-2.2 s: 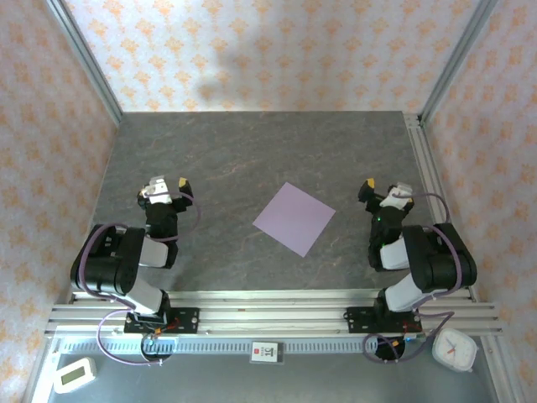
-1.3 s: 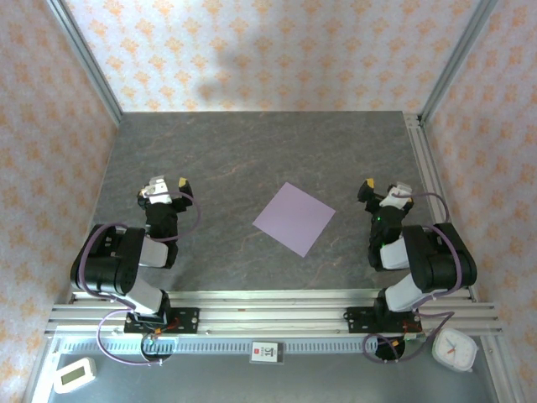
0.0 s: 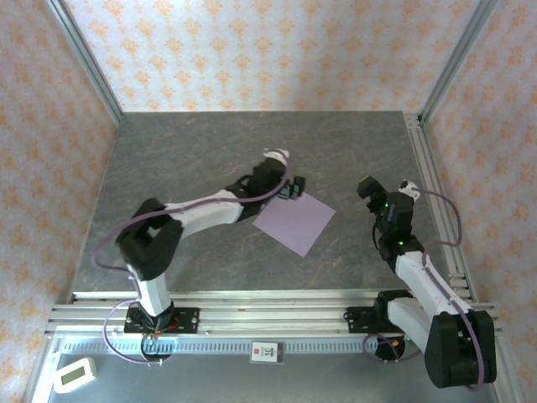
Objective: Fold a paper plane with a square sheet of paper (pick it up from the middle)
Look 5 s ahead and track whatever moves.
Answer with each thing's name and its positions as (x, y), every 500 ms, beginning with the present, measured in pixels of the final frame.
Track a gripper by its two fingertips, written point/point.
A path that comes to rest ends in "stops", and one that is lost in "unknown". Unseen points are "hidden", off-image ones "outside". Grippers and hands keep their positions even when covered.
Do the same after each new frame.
robot's left gripper: (270, 170)/(298, 177) (281, 198)/(306, 211) (285, 203)/(308, 218) (283, 205)/(306, 219) (285, 207)/(305, 218) (282, 200)/(307, 213) (277, 210)/(302, 222) (280, 212)/(297, 219) (276, 203)/(303, 214) (275, 216)/(302, 226) (270, 225)/(295, 234)
robot's right gripper: (369, 180)/(388, 198) (365, 191)/(385, 210) (363, 194)/(382, 212) (362, 194)/(381, 212) stops

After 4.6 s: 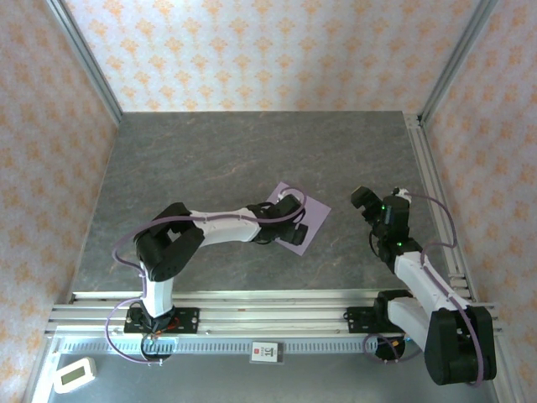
purple paper sheet: (291, 218) (291, 219) (291, 220) (291, 220) (291, 220) (290, 221) (288, 222) (288, 222) (288, 222) (289, 221) (296, 200)
robot's left gripper: (273, 220)/(299, 231) (271, 225)/(292, 233) (271, 217)/(296, 228) (279, 208)/(304, 221) (276, 212)/(301, 224) (279, 216)/(295, 224) (278, 205)/(304, 218) (274, 209)/(299, 222) (273, 215)/(297, 227) (279, 218)/(293, 224) (292, 199)/(299, 202)

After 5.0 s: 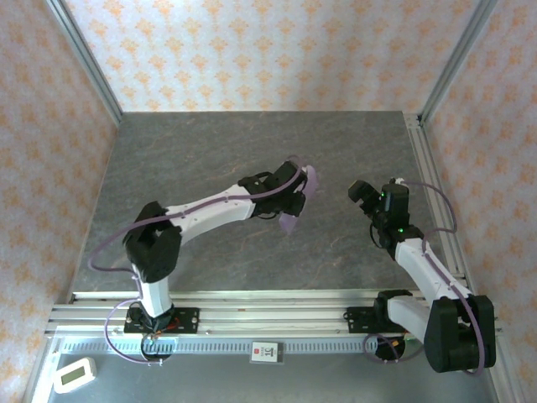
purple paper sheet: (296, 200) (293, 221) (285, 222) (284, 222) (281, 222) (278, 223) stops
robot's left gripper: (291, 200)/(299, 202) (286, 220)/(294, 219) (277, 222)/(285, 220) (264, 224)/(280, 221) (256, 220)/(273, 218) (255, 219)/(273, 220) stops
robot's right gripper: (357, 187)/(376, 204) (353, 188)/(373, 205) (342, 194)/(362, 208) (329, 196)/(348, 209) (317, 199)/(332, 209) (308, 205)/(319, 212) (304, 207)/(311, 212) (298, 206)/(302, 208) (295, 205)/(298, 207) (293, 209)/(293, 209) (291, 211)/(291, 211)

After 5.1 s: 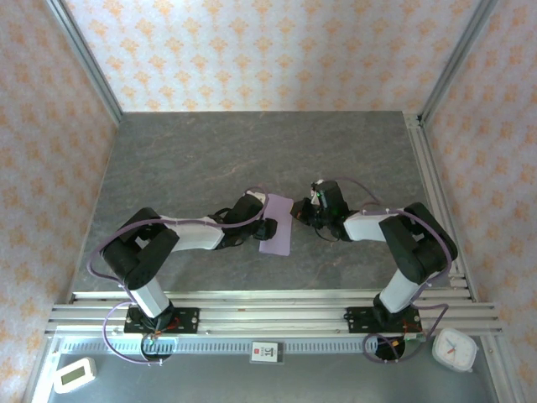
robot's left gripper: (255, 220)/(272, 225) (255, 220)/(272, 224) (255, 220)/(272, 224) (255, 220)/(272, 224) (254, 220)/(271, 224) (254, 220)/(271, 223) (248, 217)/(265, 220) (261, 209)/(267, 210) (266, 216)/(270, 216) (262, 222)/(266, 222) (269, 203)/(273, 204)
robot's right gripper: (291, 210)/(291, 210) (291, 209)/(291, 209) (291, 209)/(291, 209) (289, 210)/(289, 210) (284, 212)/(284, 212) (282, 219)/(282, 219) stops

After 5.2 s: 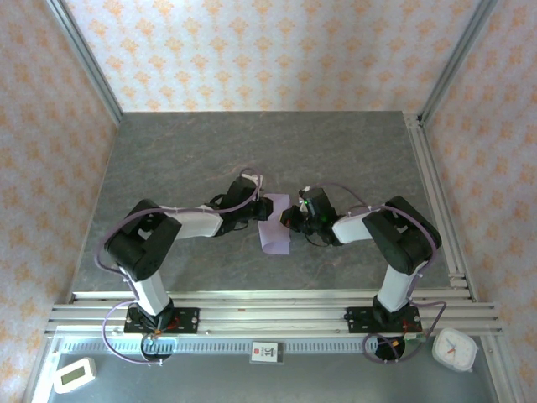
robot's left gripper: (269, 204)/(272, 204) (266, 210)/(268, 210) (265, 195)/(268, 195) (265, 198)/(267, 198) (265, 192)/(268, 192) (271, 222)/(274, 222) (265, 236)/(267, 236) (265, 233)/(267, 234) (265, 243)/(267, 243) stops

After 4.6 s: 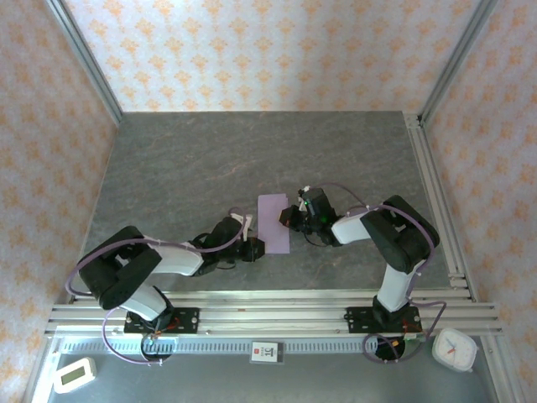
robot's left gripper: (264, 246)/(266, 247) (265, 248)/(267, 248) (264, 218)/(268, 217) (270, 192)/(273, 192) (262, 198)/(265, 197) (261, 195)/(264, 194) (263, 216)/(266, 216) (268, 201)/(272, 201) (266, 196)/(269, 196) (263, 199)/(265, 199) (262, 199)/(263, 199)

